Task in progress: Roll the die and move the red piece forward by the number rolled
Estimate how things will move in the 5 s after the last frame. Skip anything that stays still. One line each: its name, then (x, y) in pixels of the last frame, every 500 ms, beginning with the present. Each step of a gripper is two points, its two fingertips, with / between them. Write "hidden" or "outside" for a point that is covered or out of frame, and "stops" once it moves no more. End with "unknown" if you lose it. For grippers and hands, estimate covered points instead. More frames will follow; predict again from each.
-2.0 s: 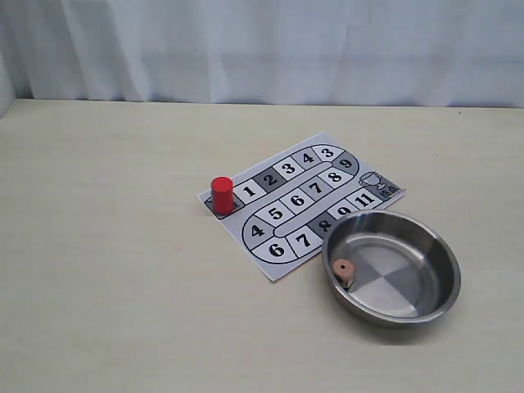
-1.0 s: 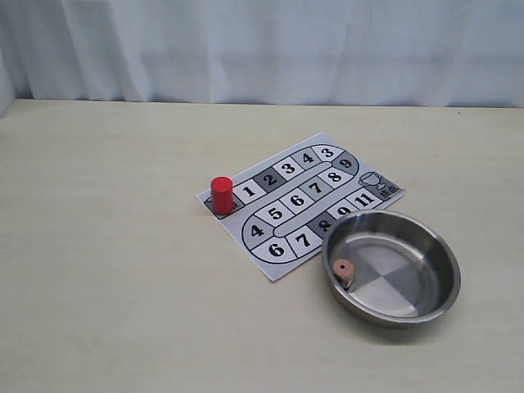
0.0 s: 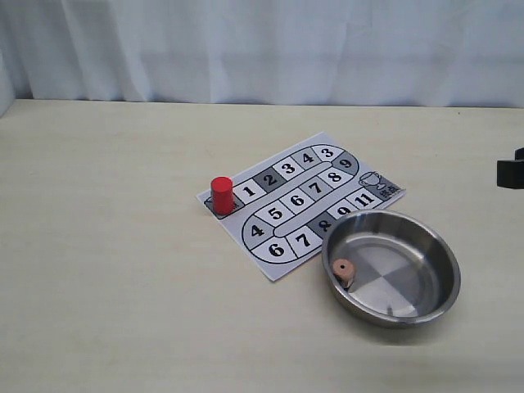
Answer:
wooden die: (344, 271) (344, 271) (344, 271) (344, 271) (344, 271) (344, 271) (344, 271) (344, 271) (342, 272) (341, 272) (356, 261)
robot's right gripper: outside (466, 194)/(470, 193) (383, 215)/(414, 191) (345, 265)/(352, 228) (347, 274)/(351, 236) (346, 280)/(349, 241) (346, 291)/(349, 253) (346, 291)/(349, 253) (342, 297)/(344, 259) (342, 295)/(344, 271) (357, 276)/(362, 254)

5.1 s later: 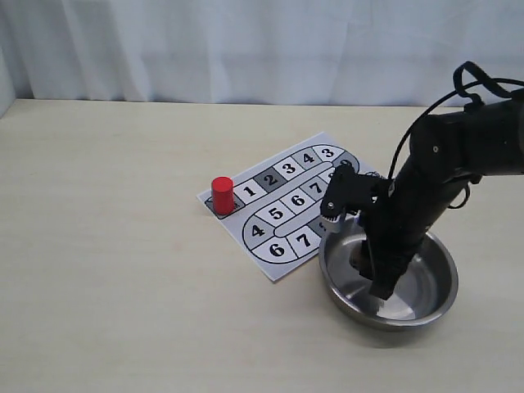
wooden die: (360, 258) hidden hidden hidden (306, 185) (252, 180) stops
robot's right gripper: (365, 276)/(371, 253) (397, 227)/(414, 211) (448, 187)/(473, 185) (406, 180)/(426, 177) (379, 176)/(424, 171) (404, 176)/(422, 174) (366, 165)/(369, 164) (308, 165)/(310, 165) (284, 189)/(286, 188) (272, 192)/(274, 191) (267, 200)/(269, 199)

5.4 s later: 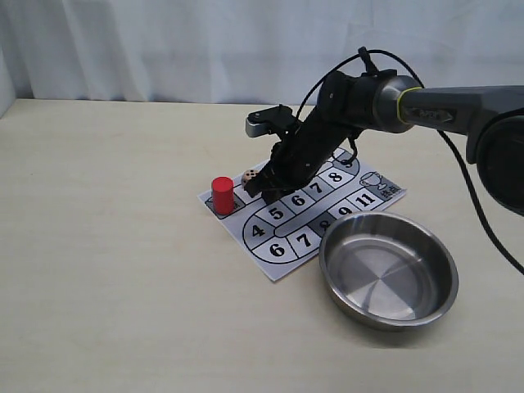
red cylindrical game piece: (222, 196) (222, 196) (222, 196) (222, 196) (227, 195) (242, 191) (258, 188) (258, 188) (280, 179) (280, 174) (281, 157)
robot's right gripper: (267, 200)/(269, 199) (266, 193)/(268, 192) (206, 184)/(235, 167) (204, 197)/(236, 177) (210, 199)/(228, 187) (222, 191)/(240, 179) (246, 188)/(265, 178) (245, 190)/(265, 180) (267, 179)/(287, 170) (269, 169)/(288, 161) (269, 164)/(289, 156)

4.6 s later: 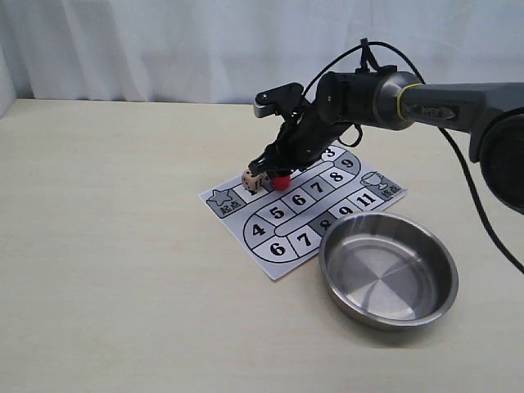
red cylindrical game piece: (280, 173) (282, 153) (296, 144) (299, 156) (311, 133) (326, 125) (332, 141) stops
robot's right gripper: (269, 174)/(288, 166) (272, 153)/(291, 145) (286, 149)/(306, 143) (285, 156)/(305, 150) (301, 140)/(321, 135) (306, 134)/(326, 129) (323, 147)/(342, 143) (322, 144)/(342, 140) (311, 128)/(350, 123) (338, 117)/(341, 117) (400, 132)/(403, 132)

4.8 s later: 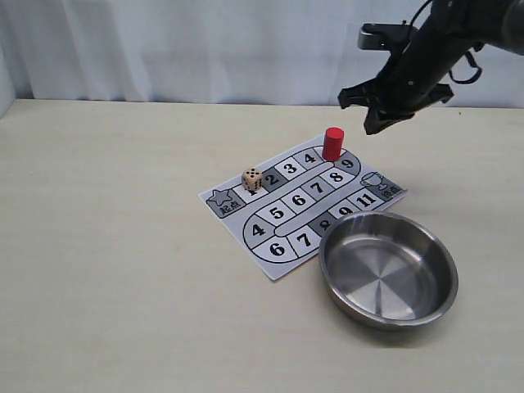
robot's right gripper: (367, 129)/(369, 129) (451, 147)/(454, 147) (492, 126)/(496, 126) outside outside outside outside outside outside outside outside

